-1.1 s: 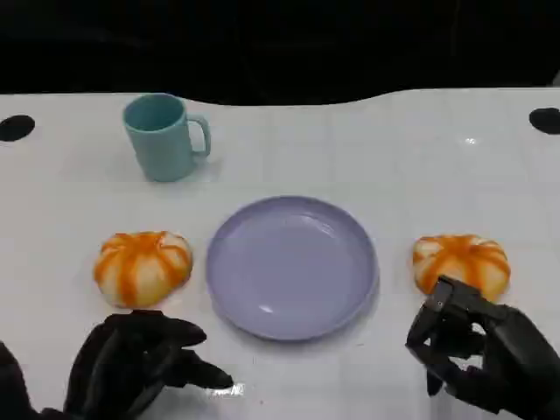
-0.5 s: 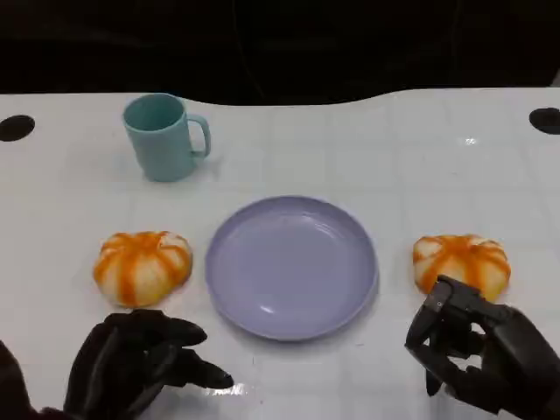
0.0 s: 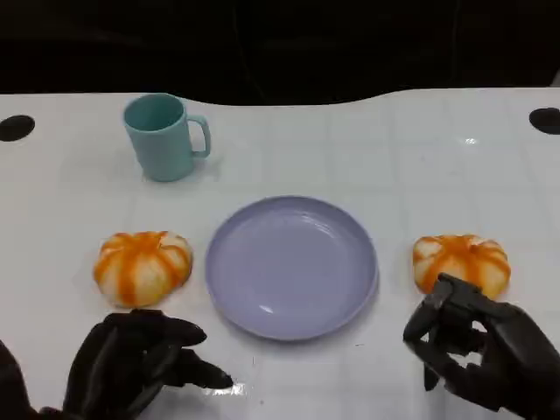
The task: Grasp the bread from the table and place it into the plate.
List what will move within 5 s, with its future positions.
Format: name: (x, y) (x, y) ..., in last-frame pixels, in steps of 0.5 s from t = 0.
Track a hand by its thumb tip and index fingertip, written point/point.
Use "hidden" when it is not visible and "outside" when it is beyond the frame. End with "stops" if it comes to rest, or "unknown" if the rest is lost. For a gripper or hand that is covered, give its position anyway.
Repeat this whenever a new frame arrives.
orange-striped bread bun: (462, 272) (462, 272) (462, 272) (462, 272) (462, 272) (462, 273) (462, 274) (461, 267) (468, 262) (466, 246) (416, 231)
hand on the right: (406, 340)/(407, 338) (416, 320)/(395, 270) (438, 316)/(416, 224) (459, 336)/(422, 224) (467, 343)/(415, 240) (465, 338)/(410, 247) (464, 333)/(406, 253) (444, 303)/(403, 260) (438, 283)/(416, 271) (434, 272)/(424, 263) (393, 258)/(389, 254)

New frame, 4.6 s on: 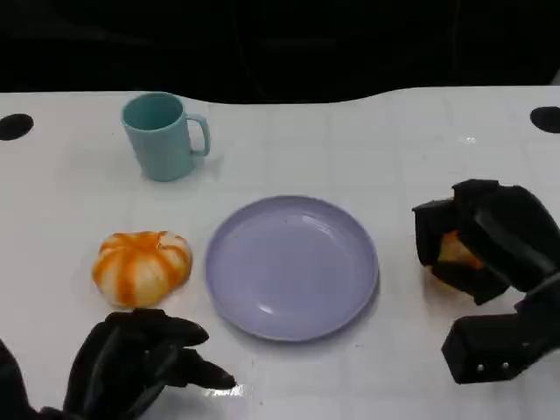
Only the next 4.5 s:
orange-striped bread bun: (466, 243) (404, 228) (352, 235) (310, 257) (287, 275) (269, 290) stops
hand on the right: (433, 270)/(426, 262) (383, 255)/(379, 252) (336, 260)/(333, 257) (301, 276)/(292, 263) (307, 290)/(276, 236) (319, 304)/(273, 222) (356, 315)/(327, 262) (394, 326)/(380, 302) (413, 345)/(412, 337) (414, 353)/(417, 348)

